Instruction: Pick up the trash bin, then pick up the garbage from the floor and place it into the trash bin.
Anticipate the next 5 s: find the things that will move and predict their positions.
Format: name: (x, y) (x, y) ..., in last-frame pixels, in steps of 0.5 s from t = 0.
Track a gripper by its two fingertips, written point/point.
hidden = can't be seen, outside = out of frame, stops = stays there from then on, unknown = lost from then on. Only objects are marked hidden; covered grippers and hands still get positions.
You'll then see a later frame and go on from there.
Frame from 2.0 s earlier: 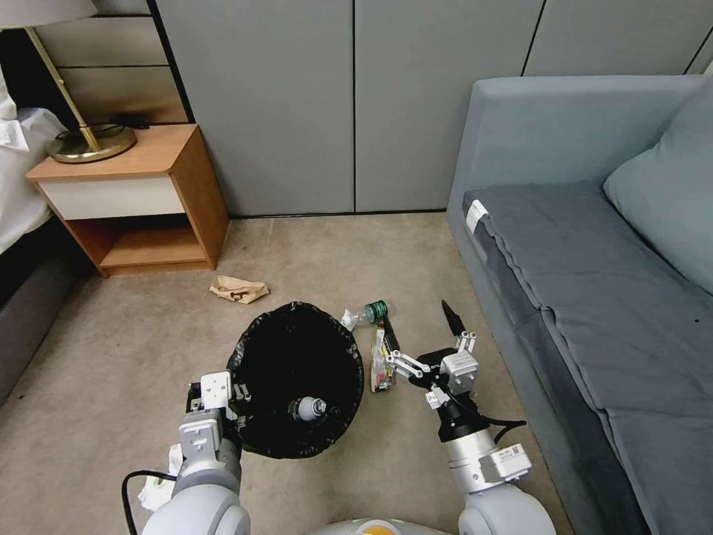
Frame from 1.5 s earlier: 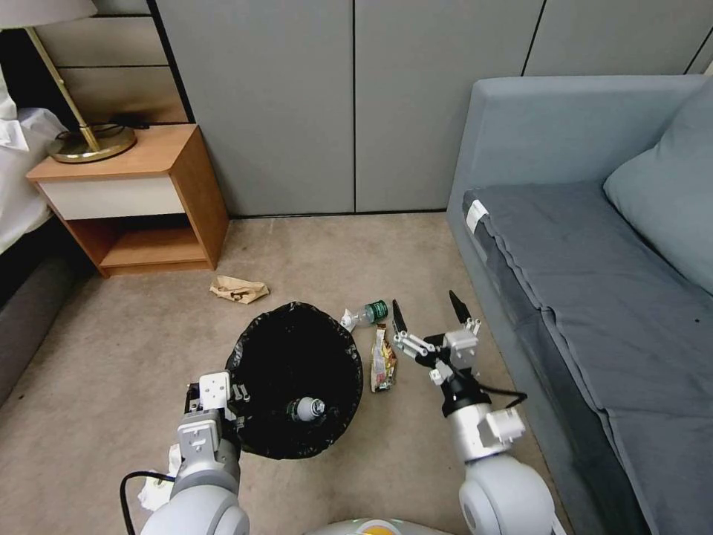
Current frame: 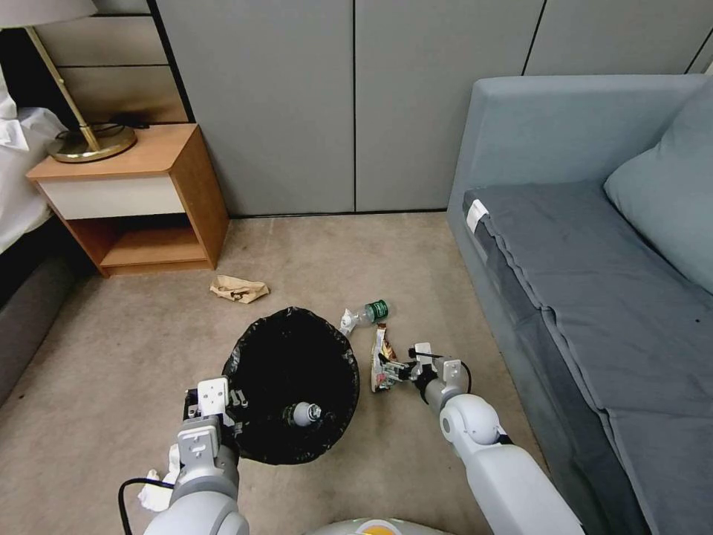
colorful snack wrapper: (383, 360) (383, 360) (383, 360) (384, 360) (387, 360) (388, 349) (377, 298) (338, 293) (297, 331) (298, 360) (291, 382)
robot's right gripper: (413, 351)/(379, 355) (414, 358)/(384, 361) (413, 368)/(384, 372) (409, 371)/(387, 375) (399, 374)/(394, 375) (399, 369)/(399, 369) (394, 315)/(393, 315) (344, 300)/(344, 300) (320, 355)/(320, 355) (322, 381)/(322, 381) (325, 381)/(322, 385)

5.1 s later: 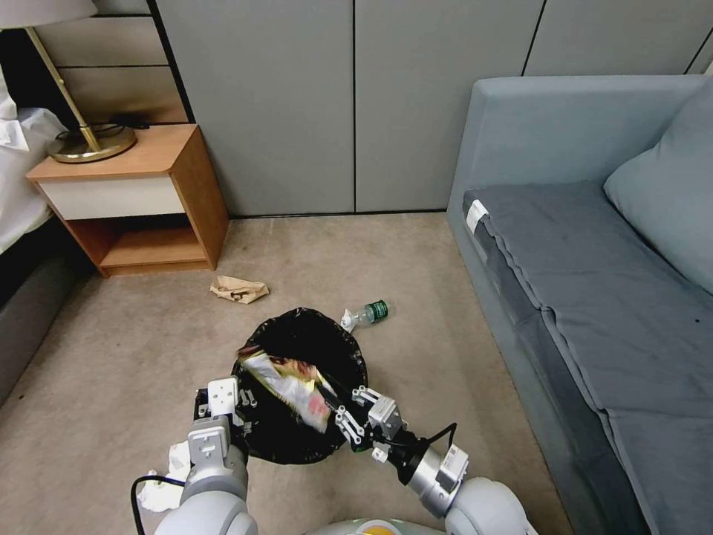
black-lined trash bin: (299, 386) (300, 386) (300, 388) (293, 385) (287, 379) (283, 376) (283, 377) (284, 376) (283, 376) (277, 373) (273, 373)
colorful snack wrapper: (289, 386) (278, 414) (282, 416) (274, 414) (269, 409) (266, 406) (267, 407) (267, 407) (266, 406) (260, 402) (256, 402)
green-label plastic bottle: (370, 314) (370, 314) (370, 314) (370, 314) (370, 314) (370, 314) (371, 327) (372, 345) stops
white and clear plastic wrapper: (345, 328) (345, 328) (345, 328) (345, 328) (345, 328) (345, 328) (345, 341) (345, 358) stops
white-label plastic bottle: (311, 414) (313, 414) (313, 416) (307, 412) (301, 407) (297, 403) (299, 405) (299, 404) (299, 404) (292, 400) (288, 400)
robot's left gripper: (238, 375)/(238, 375) (239, 376)/(239, 375) (239, 377)/(240, 377) (233, 376)/(233, 376) (221, 369)/(222, 369) (219, 368)/(219, 368) (220, 369)/(220, 369) (221, 370)/(221, 370) (220, 369)/(221, 369) (214, 366)/(215, 365) (210, 365)/(210, 365)
robot's right gripper: (327, 378)/(319, 386) (339, 362)/(309, 395) (356, 311)/(307, 357) (425, 271)/(360, 303) (441, 308)/(381, 327) (439, 310)/(381, 329) (439, 308)/(381, 326) (438, 307)/(381, 326) (439, 302)/(382, 323) (458, 257)/(404, 279) (427, 270)/(404, 310)

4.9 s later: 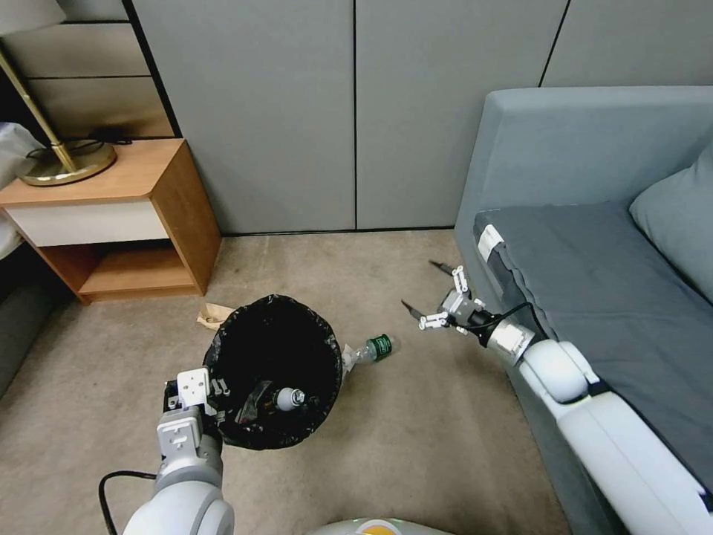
black-lined trash bin: (273, 372) (274, 376) (277, 379) (277, 382) (278, 384) (279, 387) (281, 388) stops
colorful snack wrapper: (256, 401) (257, 406) (260, 409) (260, 412) (260, 414) (261, 417) (263, 418) stops
white-label plastic bottle: (287, 399) (289, 403) (292, 407) (291, 409) (291, 412) (292, 415) (294, 416) stops
robot's left gripper: (209, 364)/(209, 364) (211, 368)/(211, 368) (214, 372)/(214, 371) (213, 374)/(214, 374) (214, 376)/(215, 376) (216, 379)/(217, 379) (218, 381)/(219, 381) (221, 382)/(222, 382) stops
robot's right gripper: (437, 251)/(401, 286) (410, 311)/(403, 352) (391, 321)/(386, 361) (384, 325)/(377, 363) (384, 327)/(377, 365) (384, 327)/(377, 364) (379, 327)/(371, 363) (375, 334)/(367, 369) (377, 342)/(370, 368) (374, 351)/(371, 359) (370, 351)/(369, 355)

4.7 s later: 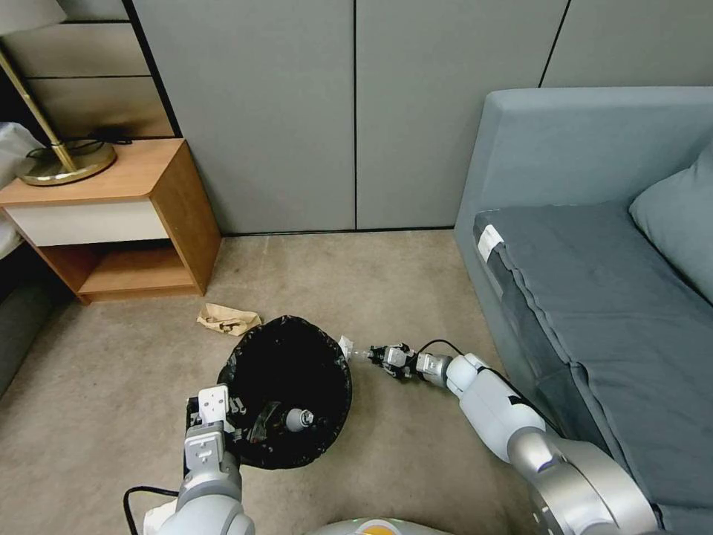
colorful snack wrapper: (266, 422) (267, 422) (269, 421) (272, 422) (273, 422) (273, 418) (280, 412) (292, 406) (286, 407) (281, 403) (279, 400)
green-label plastic bottle: (371, 354) (369, 343) (364, 313) (344, 287) (314, 330) (304, 375) (302, 384) (296, 387) (287, 383) (281, 380) (279, 377)
white-label plastic bottle: (297, 420) (297, 419) (299, 418) (302, 419) (304, 419) (304, 415) (306, 412) (310, 409) (306, 411) (301, 407) (300, 401)
robot's left gripper: (224, 384)/(224, 384) (224, 383)/(225, 383) (225, 382)/(226, 382) (230, 383)/(230, 383) (233, 382)/(234, 382) (233, 378)/(233, 378) (234, 377)/(234, 377) (235, 378)/(235, 378) (232, 378)/(232, 378) (226, 374)/(226, 374) (221, 369)/(222, 369)
robot's right gripper: (373, 353)/(372, 357) (368, 348)/(367, 351) (372, 320)/(369, 324) (360, 271)/(357, 274) (315, 340)/(312, 345) (320, 381)/(316, 385) (317, 383)/(303, 405) (326, 364)/(293, 415) (331, 322)/(288, 375) (398, 278)/(341, 310) (441, 315)/(385, 330)

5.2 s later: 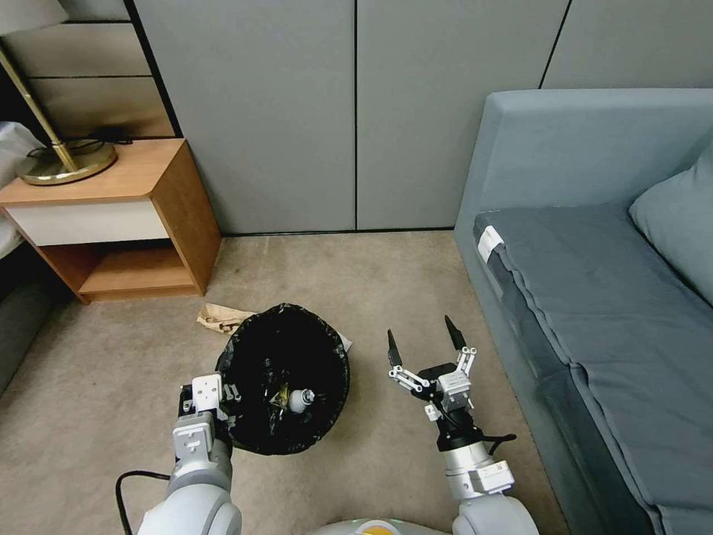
white and clear plastic wrapper: (339, 350) (355, 351) (379, 352) (398, 353) (407, 353) (407, 359) (408, 368) stops
robot's right gripper: (444, 320)/(389, 334) (444, 315)/(390, 329) (445, 314)/(391, 328) (443, 313)/(389, 328) (445, 312)/(391, 326) (445, 312)/(391, 326) (444, 311)/(389, 326) (449, 304)/(394, 318) (462, 280)/(411, 286) (453, 306)/(410, 303) (452, 346)/(414, 342)

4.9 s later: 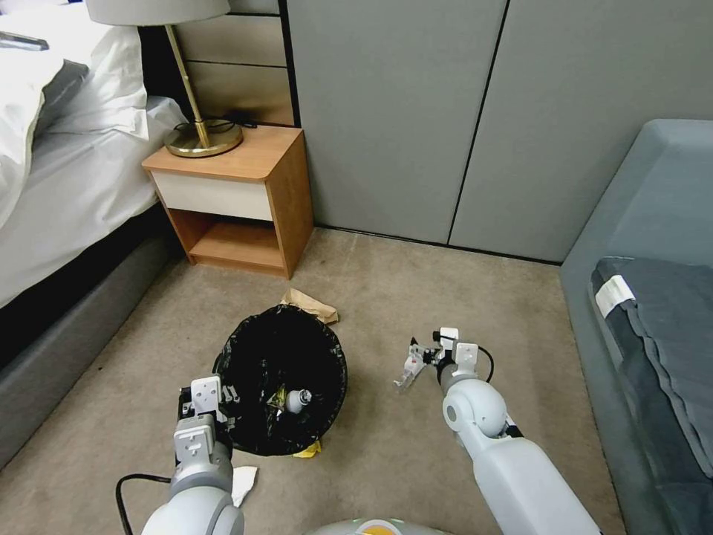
white and clear plastic wrapper: (409, 370) (409, 370) (409, 370) (409, 370) (411, 372) (417, 371) (423, 360) (385, 321) (336, 275) (296, 363) (296, 360)
robot's left gripper: (219, 371)/(220, 371) (220, 372)/(220, 372) (221, 372)/(221, 372) (221, 374)/(222, 374) (222, 374)/(222, 374) (223, 374)/(223, 374) (224, 375)/(225, 374) (226, 375)/(227, 375) (230, 377)/(230, 377) stops
robot's right gripper: (452, 341)/(413, 337) (452, 355)/(414, 351) (441, 363)/(406, 360) (439, 373)/(404, 370) (433, 375)/(406, 373) (423, 373)/(414, 372) (424, 365)/(423, 365) (411, 275)/(411, 275) (334, 270)/(334, 270) (293, 355)/(293, 355) (299, 351)/(296, 354)

